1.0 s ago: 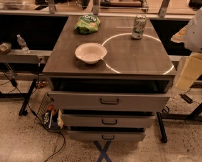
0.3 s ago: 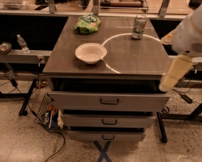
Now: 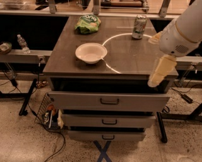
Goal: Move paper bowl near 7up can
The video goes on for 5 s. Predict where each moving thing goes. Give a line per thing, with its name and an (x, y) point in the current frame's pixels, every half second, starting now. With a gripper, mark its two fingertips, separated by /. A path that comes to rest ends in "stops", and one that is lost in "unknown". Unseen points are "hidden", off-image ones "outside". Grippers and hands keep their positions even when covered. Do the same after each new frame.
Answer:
white paper bowl: (91, 53) (91, 53) (91, 53) (91, 53) (91, 53) (91, 53) (92, 52) (96, 48) (104, 38) (107, 36) (116, 34)
robot gripper with yellow fingers: (149, 41)/(151, 85) (132, 40)/(134, 81) (122, 43)/(123, 81) (111, 41)/(111, 78) (98, 38)/(100, 74) (94, 41)/(95, 73) (92, 49)/(93, 66) (95, 52)/(95, 57) (103, 41)/(103, 47) (105, 39)/(105, 45) (114, 38)/(114, 44)

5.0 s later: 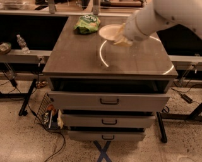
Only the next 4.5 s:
white paper bowl: (116, 34) (140, 32) (160, 32) (162, 32) (165, 31) (164, 37) (159, 40) (154, 40) (152, 40) (152, 40)
robot gripper with yellow fingers: (114, 38)/(114, 44) (138, 37)/(137, 43) (158, 37)/(157, 43) (159, 37)/(159, 43) (163, 37)/(162, 43) (163, 41)/(162, 47) (157, 45)/(157, 49) (153, 42)/(152, 51) (151, 30)/(150, 54) (155, 20)/(152, 57)

